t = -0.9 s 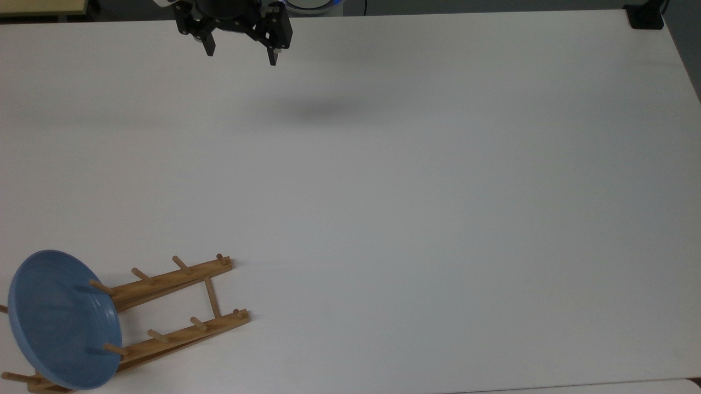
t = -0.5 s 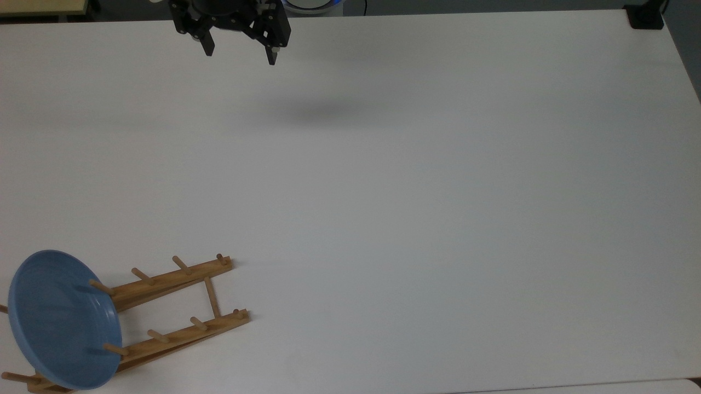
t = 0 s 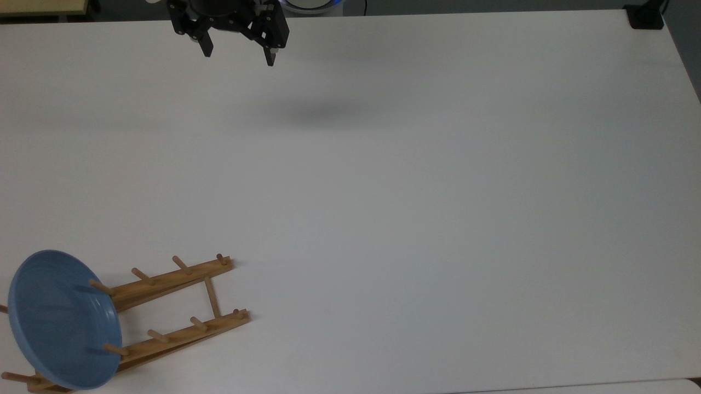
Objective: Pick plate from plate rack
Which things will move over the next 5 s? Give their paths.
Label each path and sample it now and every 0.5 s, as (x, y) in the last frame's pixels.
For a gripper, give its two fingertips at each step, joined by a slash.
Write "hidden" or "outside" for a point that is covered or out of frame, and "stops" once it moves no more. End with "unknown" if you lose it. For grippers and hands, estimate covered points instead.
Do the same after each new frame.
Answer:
gripper: (212, 52)/(269, 61) (206, 62)/(264, 71) (157, 101)/(217, 113) (105, 152)/(163, 170) (65, 208)/(118, 228) (57, 237)/(104, 255) (18, 228)/(65, 249) (15, 247)/(57, 266) (24, 262)/(46, 272) (17, 261)/(35, 269) (5, 260)/(15, 264)

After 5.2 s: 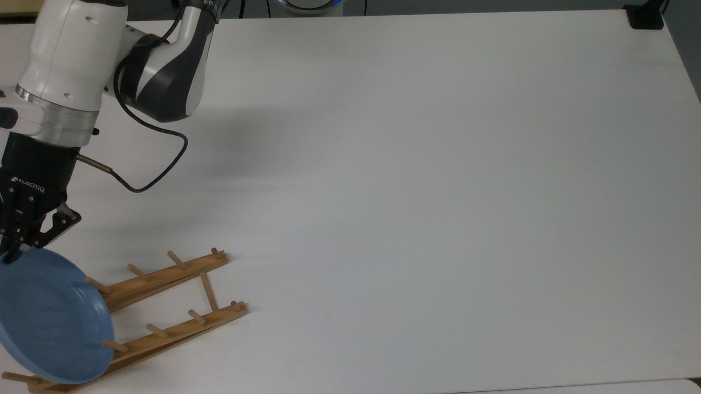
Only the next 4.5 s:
blue plate: (53, 315) (57, 315) (40, 307) (30, 271) (159, 222) (265, 162) (288, 123) (275, 127) stops
gripper: (4, 260)/(10, 262) (5, 262)/(10, 264) outside outside (115, 182)/(118, 183) (221, 132)/(224, 132) (237, 123)/(240, 122) (191, 122)/(216, 119) (183, 100)/(236, 98) (208, 68)/(268, 69)

